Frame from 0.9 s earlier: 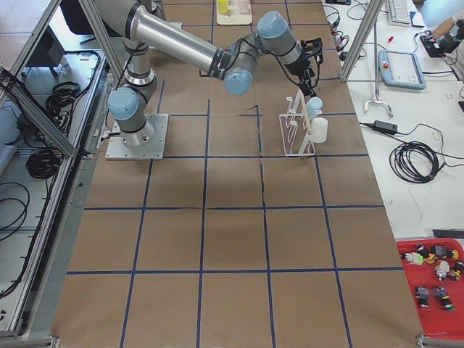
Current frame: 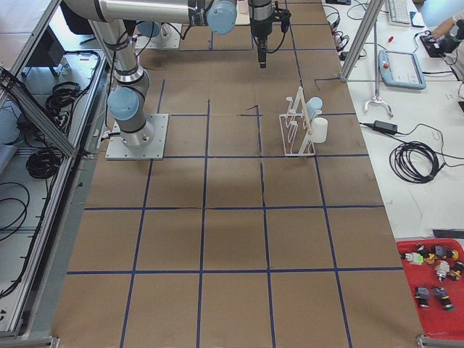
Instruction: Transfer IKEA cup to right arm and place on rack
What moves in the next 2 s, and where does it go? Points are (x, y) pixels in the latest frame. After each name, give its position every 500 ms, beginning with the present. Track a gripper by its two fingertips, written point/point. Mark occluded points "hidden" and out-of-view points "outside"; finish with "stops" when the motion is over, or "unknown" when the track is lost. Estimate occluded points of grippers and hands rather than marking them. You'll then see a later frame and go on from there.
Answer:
robot's right gripper: (265, 53)/(264, 68) (251, 43)/(250, 58) stops

